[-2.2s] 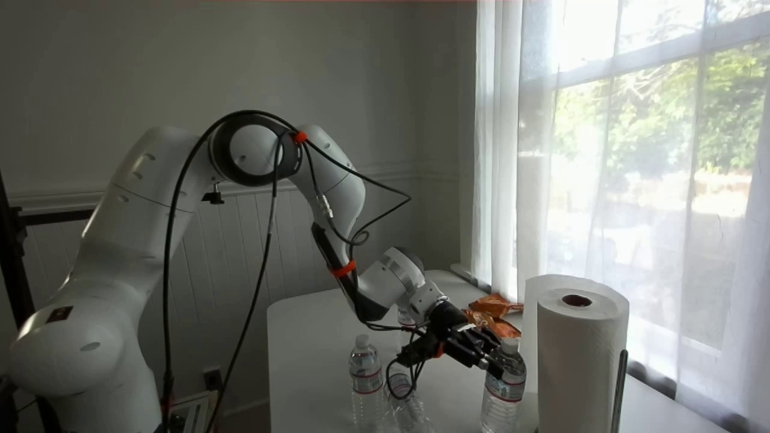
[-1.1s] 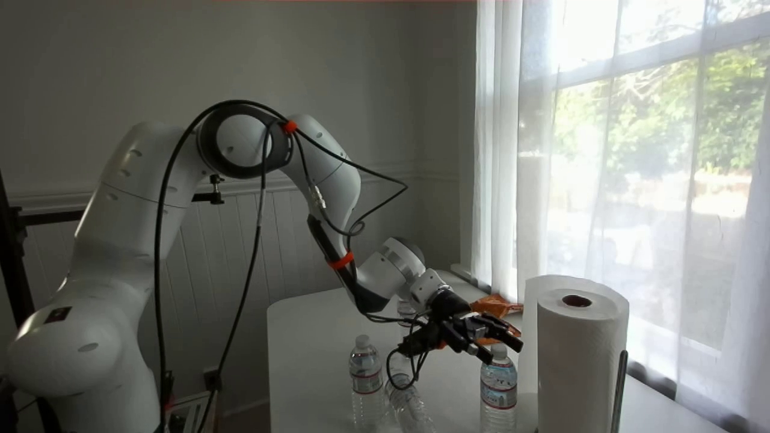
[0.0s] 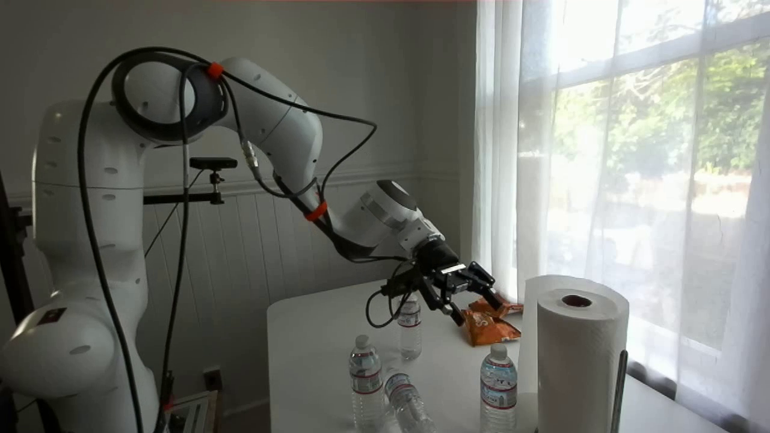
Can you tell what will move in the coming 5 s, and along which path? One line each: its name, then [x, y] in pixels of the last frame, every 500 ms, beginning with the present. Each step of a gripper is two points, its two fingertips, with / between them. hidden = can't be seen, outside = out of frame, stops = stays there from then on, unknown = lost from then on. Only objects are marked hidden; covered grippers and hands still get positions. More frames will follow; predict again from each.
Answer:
gripper: [465, 321]/[499, 306] [445, 329]/[480, 311] [421, 340]/[455, 326] [410, 347]/[445, 335] [404, 352]/[438, 341] [396, 363]/[429, 354] [391, 372]/[425, 365] [391, 376]/[420, 370] [401, 379]/[413, 377] [414, 375]/[415, 375] [410, 374]/[421, 372]

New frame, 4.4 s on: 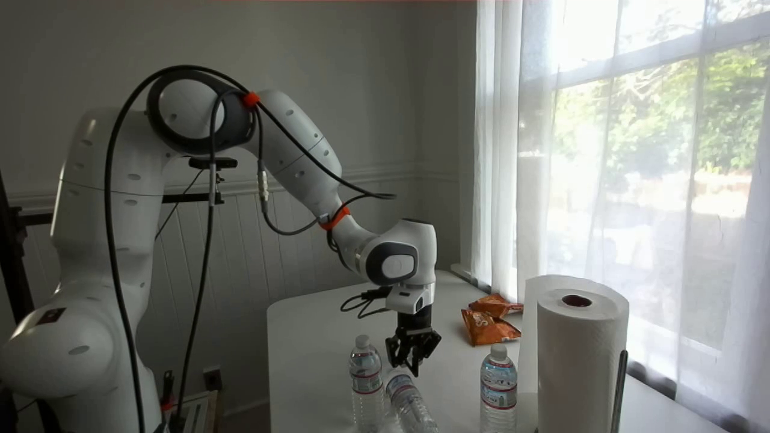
gripper: [412, 375]/[414, 375] [412, 375]/[419, 374] [396, 371]/[421, 367] [389, 370]/[423, 366] [388, 365]/[422, 361] [384, 370]/[416, 365] [378, 374]/[410, 369] [378, 382]/[409, 377] [381, 390]/[403, 386] [387, 389]/[403, 386] [392, 387]/[408, 383]

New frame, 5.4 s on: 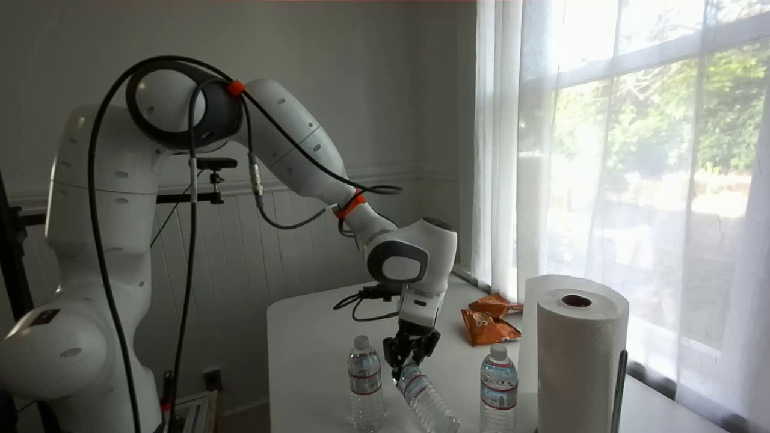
clear water bottle: [426, 399] [429, 383] [428, 376] [431, 375] [433, 373] [436, 371] [436, 363] [436, 358] hidden hidden hidden
gripper: [397, 378]/[412, 373] [400, 359]/[417, 354] [403, 350]/[420, 344] [412, 340]/[429, 333] [410, 345]/[428, 339] [414, 343]/[432, 337] [415, 334]/[434, 331] stops

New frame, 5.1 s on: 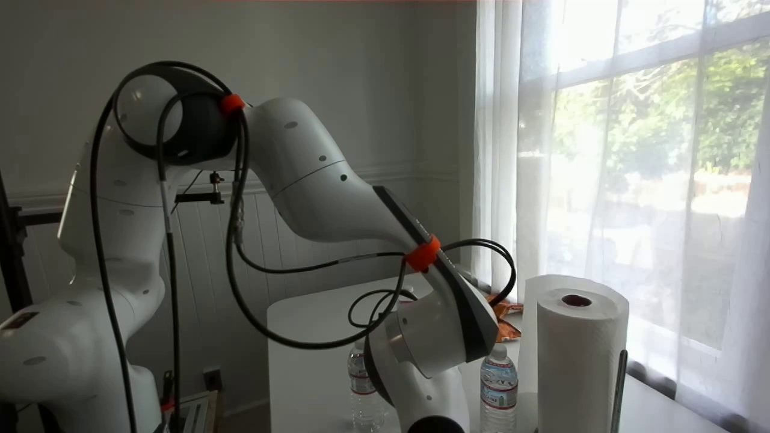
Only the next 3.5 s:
gripper: [419, 334]/[439, 333] [415, 344]/[453, 342] [420, 343]/[460, 340] [416, 338]/[457, 336] [411, 323]/[450, 320] [402, 306]/[440, 296] [386, 271]/[419, 259] [389, 245]/[411, 234]

